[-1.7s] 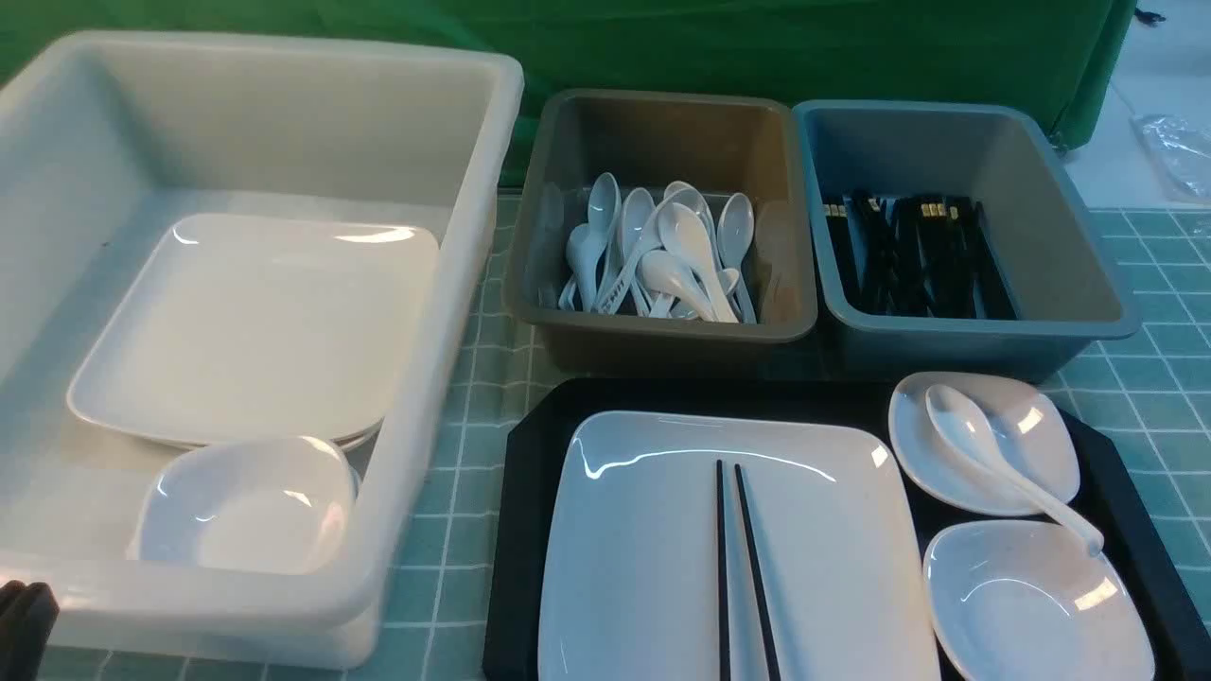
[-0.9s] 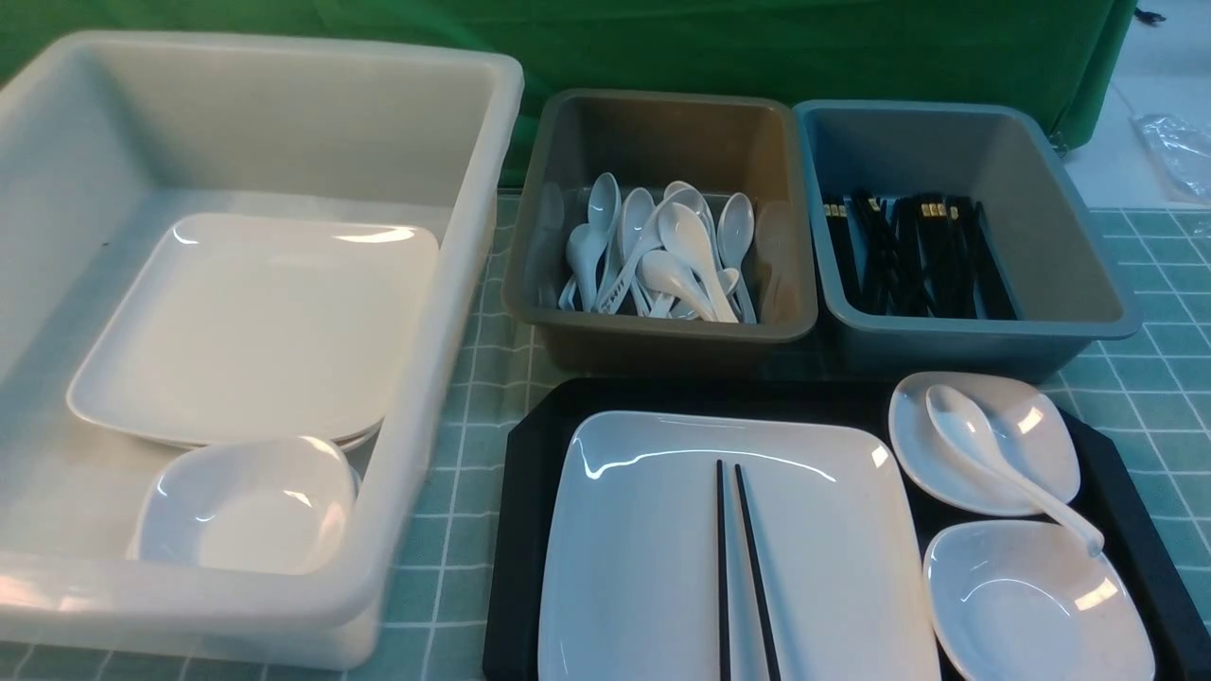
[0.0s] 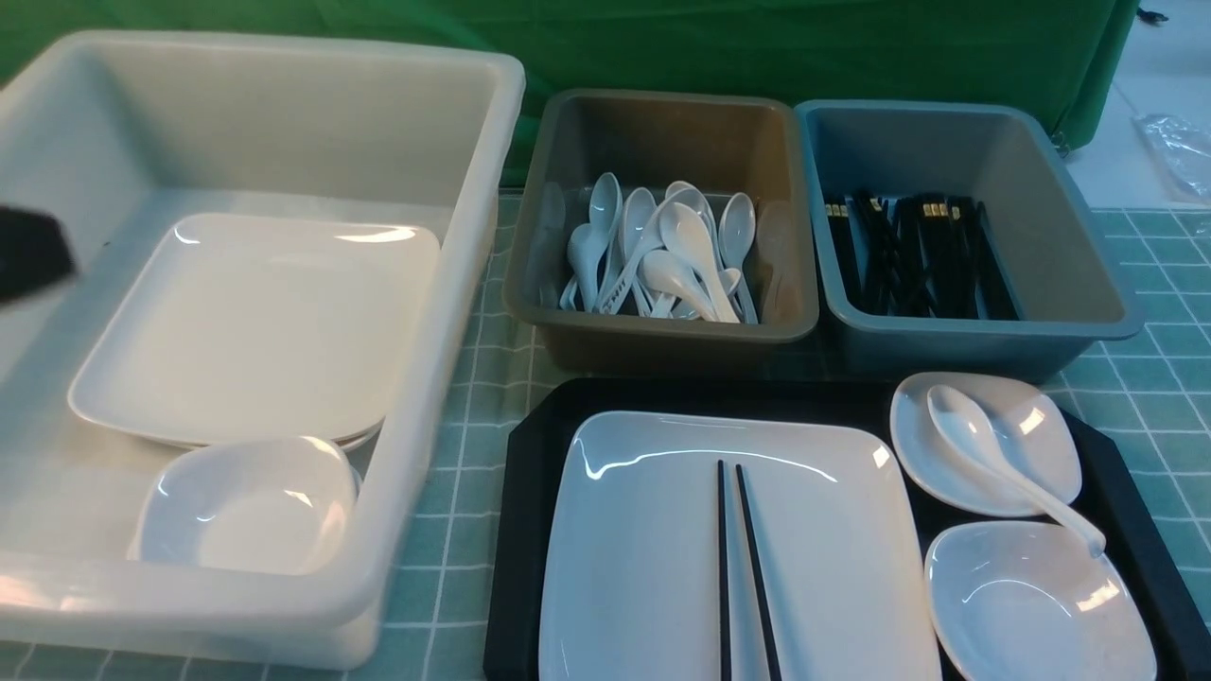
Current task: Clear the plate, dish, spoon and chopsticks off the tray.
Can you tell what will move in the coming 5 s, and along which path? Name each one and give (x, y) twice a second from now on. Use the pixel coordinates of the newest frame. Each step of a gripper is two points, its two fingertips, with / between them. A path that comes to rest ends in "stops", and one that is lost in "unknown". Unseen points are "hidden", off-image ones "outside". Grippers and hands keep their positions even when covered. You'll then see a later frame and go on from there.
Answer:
white soup spoon: (1001, 458) (1001, 458) (1001, 458) (1004, 458) (967, 390) (761, 148) (696, 253) stops
robot's left gripper: (177, 360)/(180, 359) (282, 450)/(282, 450) (359, 520)/(359, 520) (352, 491)/(353, 491) (353, 478)/(355, 479) (373, 480)/(374, 481) (459, 620)/(459, 620) (686, 600)/(691, 602) (703, 586)/(763, 608) (691, 634)/(786, 667) (553, 430)/(577, 441)
robot's right gripper: outside outside (1059, 441)/(1110, 430) (972, 485)/(1029, 473) (968, 462)/(994, 458) (731, 130)/(757, 128) (795, 138)/(832, 129) (1182, 137)/(1189, 135) outside outside (892, 586)/(977, 568)

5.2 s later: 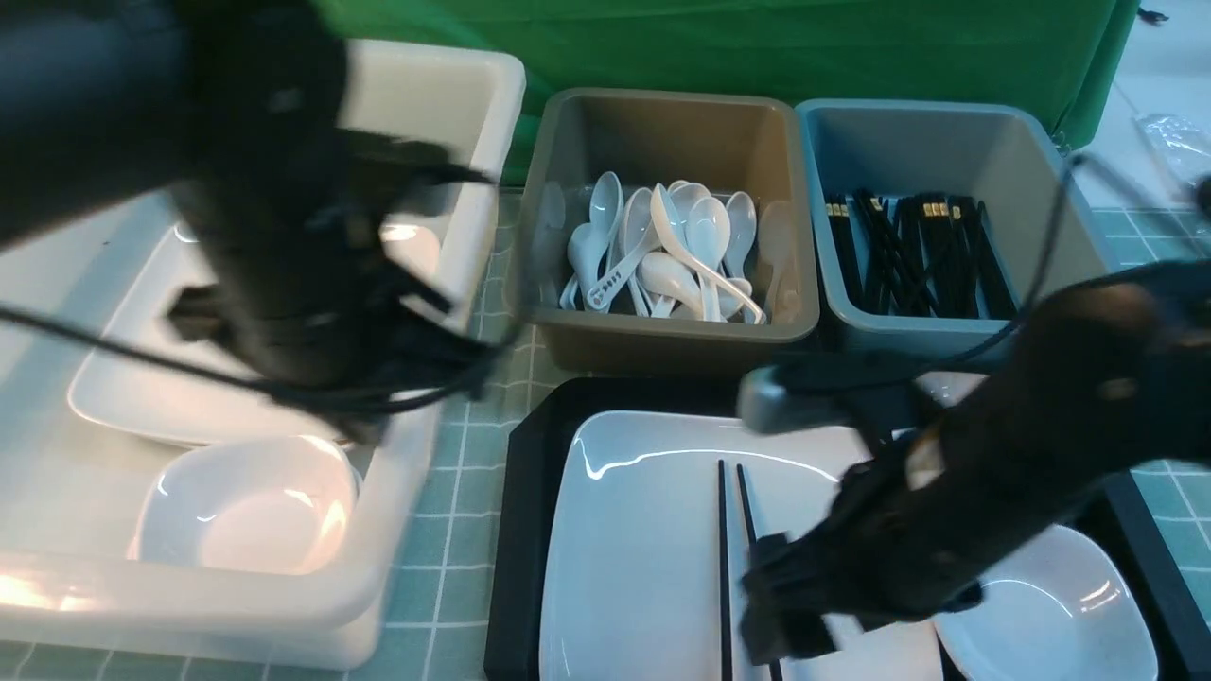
black chopstick: (723, 577) (820, 422) (917, 268) (1014, 114) (901, 250) stops
black chopstick: (759, 579) (846, 427) (933, 275) (1020, 123) (963, 242) stops
small white dish: (1037, 607) (1037, 607) (1037, 607) (1037, 607) (1037, 607) (1037, 607) (1037, 607) (1037, 607) (955, 514) (739, 308) (557, 230)
robot's left gripper: (376, 425)/(378, 426) (256, 488)/(259, 488) (273, 479)/(275, 479) (349, 467)/(351, 467) (351, 466)/(353, 466) (376, 446)/(378, 446) (379, 449)/(381, 449) (381, 454)/(383, 454) (383, 455)/(385, 455) (257, 410)/(259, 410) outside
robot's right gripper: (755, 638)/(852, 608) (702, 672)/(756, 653) (797, 504)/(818, 498) (994, 122)/(1014, 124) (948, 205)/(1012, 210) (1046, 470)/(1068, 465) outside/(1050, 651) outside/(1049, 667) outside/(1020, 665) (941, 371)/(950, 365) (332, 227)/(342, 218)

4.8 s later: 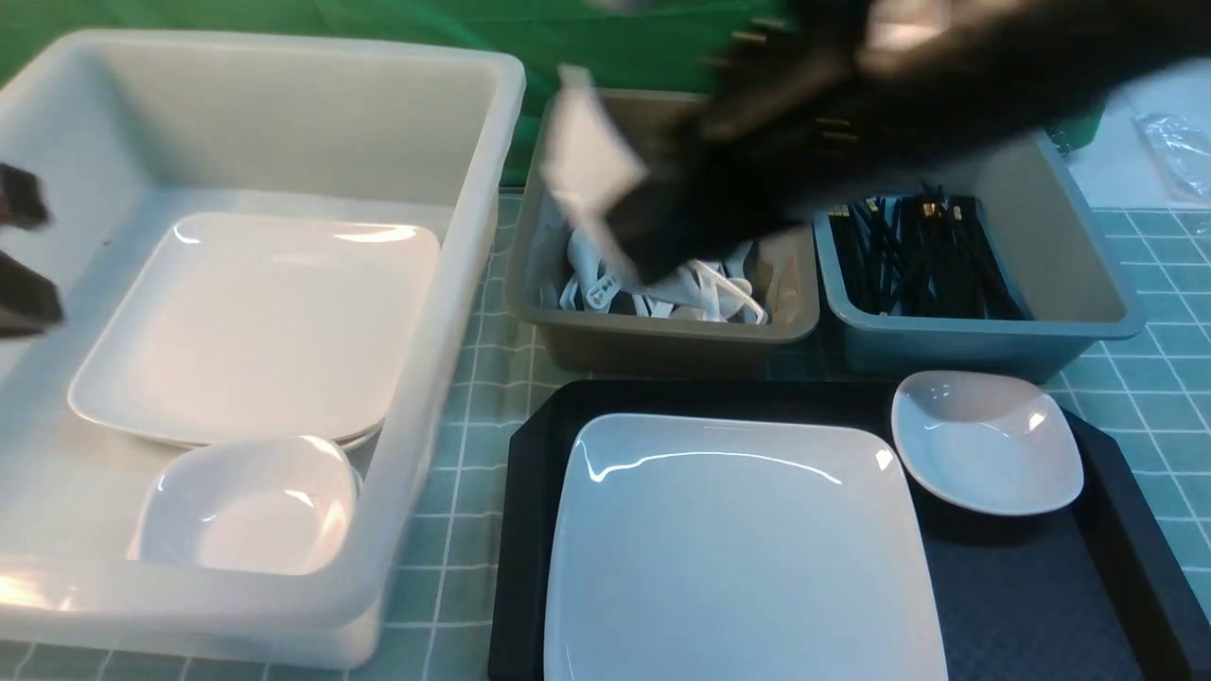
small white dish: (609, 185) (478, 298) (347, 410) (242, 499) stops
small white dish: (986, 443) (986, 443) (986, 443) (986, 443) (986, 443) (986, 443) (996, 447) (946, 414) (513, 243) (266, 375) (232, 483)
robot's left gripper: (42, 313)/(44, 312) outside outside outside (98, 340)/(101, 340) (157, 371)/(159, 371) (156, 371)/(159, 371) (157, 366)/(159, 366) (155, 357)/(157, 356) outside outside
robot's right gripper: (601, 223)/(610, 215) (174, 441)/(182, 431) (197, 539)/(247, 471) (344, 414)/(391, 340) (943, 274)/(948, 270) (966, 502)/(1027, 461) (951, 522)/(985, 494) (958, 431)/(966, 424) (468, 256)/(477, 247) (163, 430)/(172, 419) (177, 540)/(232, 469)

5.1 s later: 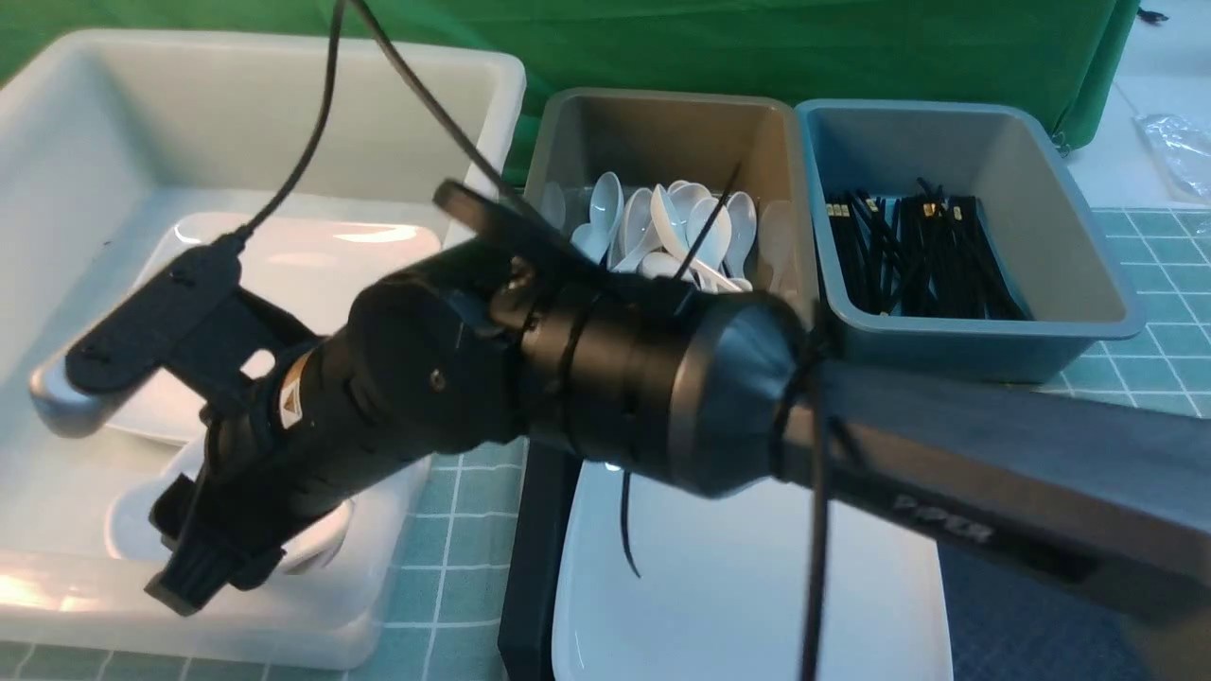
small white dish: (242, 499) (242, 499) (242, 499) (242, 499) (259, 499) (339, 497) (350, 496) (350, 496) (305, 498) (259, 501) (259, 501)
small white dish: (225, 505) (238, 499) (248, 494) (248, 494) (264, 493) (341, 489) (352, 488) (352, 488) (307, 491) (263, 494) (263, 494)
large white square plate: (751, 560) (751, 560) (751, 560) (751, 560) (751, 560) (751, 560) (751, 560) (751, 560) (751, 560) (757, 560) (869, 563)
large white plastic tub: (218, 340) (218, 340) (218, 340) (218, 340) (225, 342) (261, 346) (267, 346) (267, 346) (245, 344) (223, 342) (223, 342)
robot's left gripper: outside outside (84, 386)/(87, 386) (127, 427)/(129, 426) (266, 439)/(268, 438) (477, 539)/(479, 540) (391, 406)/(393, 407) (589, 508)/(591, 508) (462, 469)/(464, 469) (619, 506)/(621, 507) (633, 502)/(635, 502)
robot's right gripper: (177, 543)/(239, 467) (483, 245)/(510, 216) (1030, 304)/(1033, 302) (1099, 487)/(1102, 486) (1082, 483)/(1085, 482) (916, 560)/(986, 559) (909, 567)/(982, 565) (907, 559)/(980, 557) (905, 552)/(978, 549) (909, 567)/(943, 565) (1066, 559)/(1085, 560)

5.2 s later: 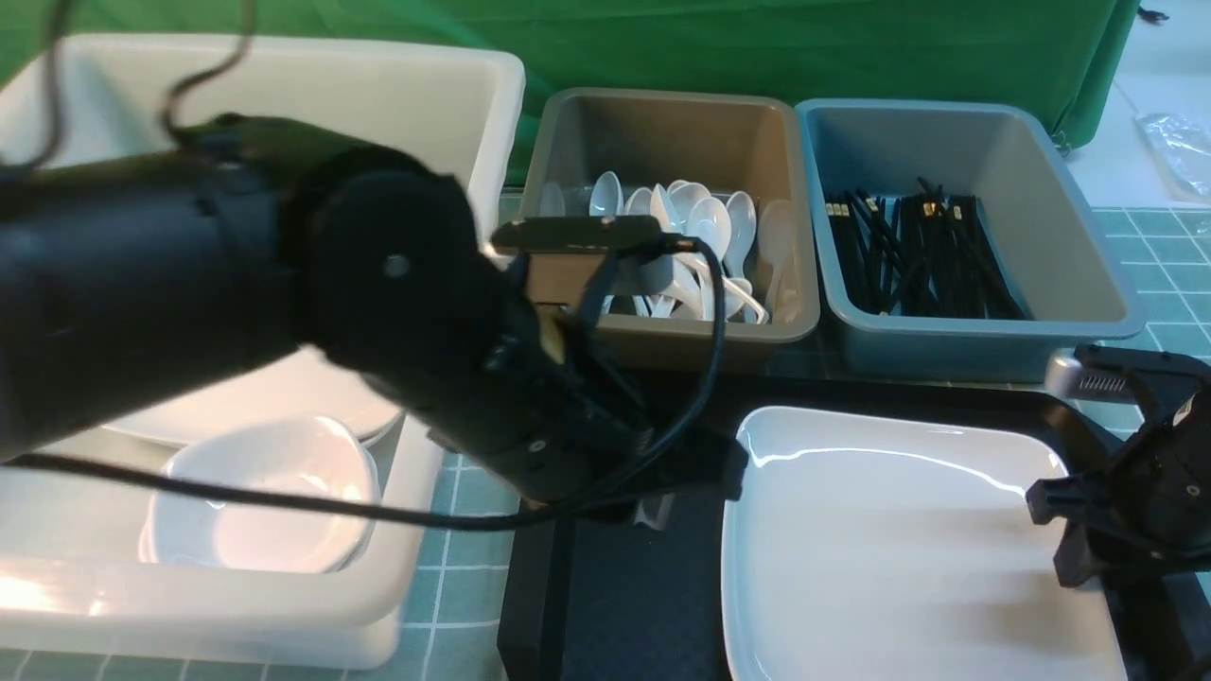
large white square plate: (916, 564) (916, 564) (916, 564) (916, 564) (948, 577) (911, 545) (855, 501) (782, 427) (642, 237) (369, 82) (204, 130)
robot's left gripper: (652, 509)/(655, 509) (711, 475)/(713, 476) (727, 416)/(789, 437) (733, 444)/(807, 465) (779, 478)/(802, 482) (792, 390)/(797, 392) (771, 314)/(774, 315) (733, 238)/(737, 240) (585, 85)/(589, 85) outside outside
robot's right gripper: (1061, 572)/(1107, 575) (1099, 507)/(1185, 508) (1191, 432)/outside (1192, 439)/outside stops

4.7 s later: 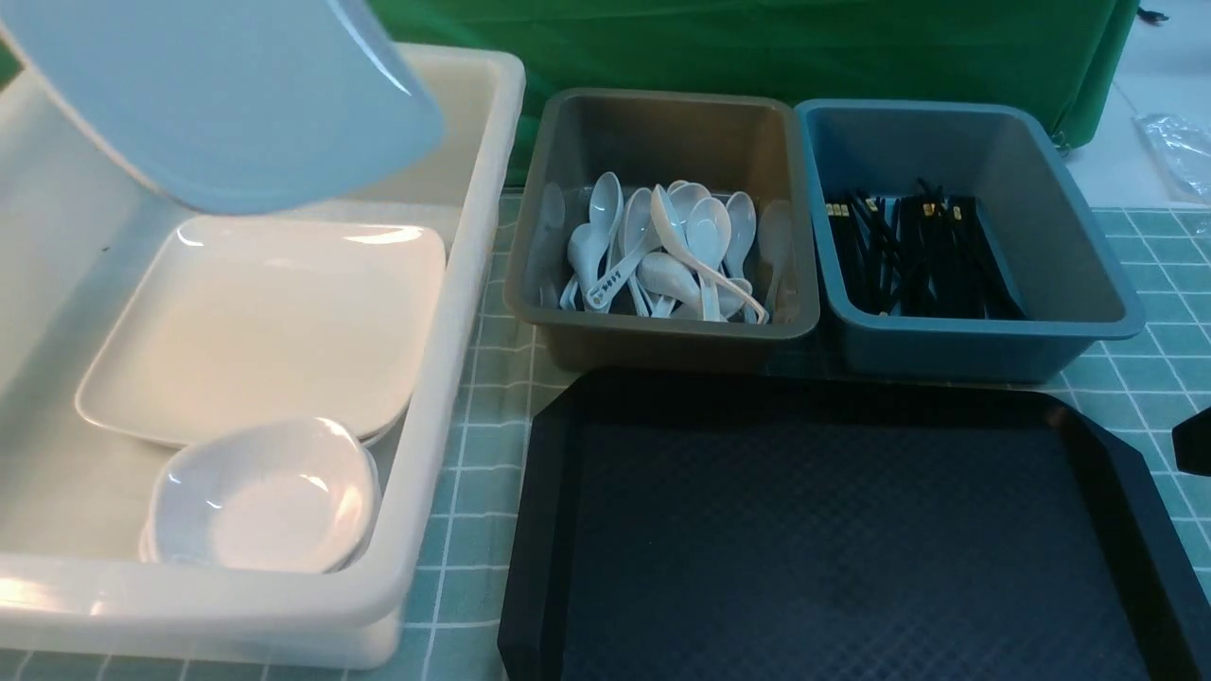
large white square plate: (212, 47) (200, 172) (196, 281) (247, 291) (275, 310) (280, 318) stops
robot's left gripper: outside outside outside (82, 321)/(86, 318) (86, 351)/(103, 341) (41, 361)/(126, 329) (214, 192)/(215, 192) (317, 316)/(317, 316) (147, 603)/(147, 604) (85, 551)/(87, 552) (59, 562)/(62, 563)
robot's right gripper: (1193, 446)/outside (1193, 446)/outside (1191, 431)/outside (1190, 431)/outside (1190, 433)/outside (1185, 432)/outside outside outside outside outside outside

